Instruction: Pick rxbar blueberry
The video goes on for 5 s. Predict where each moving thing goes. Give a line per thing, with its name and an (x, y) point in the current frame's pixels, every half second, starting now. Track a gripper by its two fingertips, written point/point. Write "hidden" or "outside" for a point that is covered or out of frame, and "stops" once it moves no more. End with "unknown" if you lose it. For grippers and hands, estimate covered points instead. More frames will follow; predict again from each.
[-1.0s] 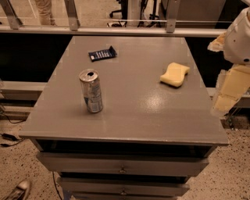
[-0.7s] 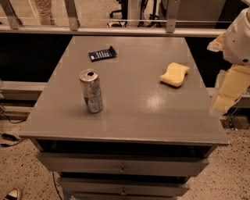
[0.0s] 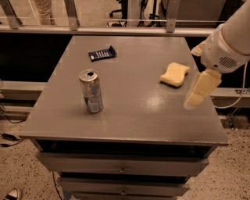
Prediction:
robot gripper with yellow fingers: (188, 106)/(192, 52) (162, 96)/(171, 54) (152, 93)/(163, 54) (145, 90)/(158, 53) (134, 82)/(150, 49) (121, 69)/(140, 42) (111, 64)/(132, 41) (105, 64)/(126, 43) (102, 62)/(123, 44) (101, 62)/(118, 46) (104, 59)/(115, 48)

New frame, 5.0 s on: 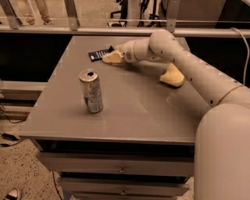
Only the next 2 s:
dark blue RXBAR snack bar: (103, 54) (102, 53) (106, 50) (110, 45) (112, 38)
robot gripper with yellow fingers: (104, 59)/(115, 48) (108, 54)/(111, 50) (113, 46)/(115, 43) (113, 36)/(115, 32) (115, 27)/(118, 23)

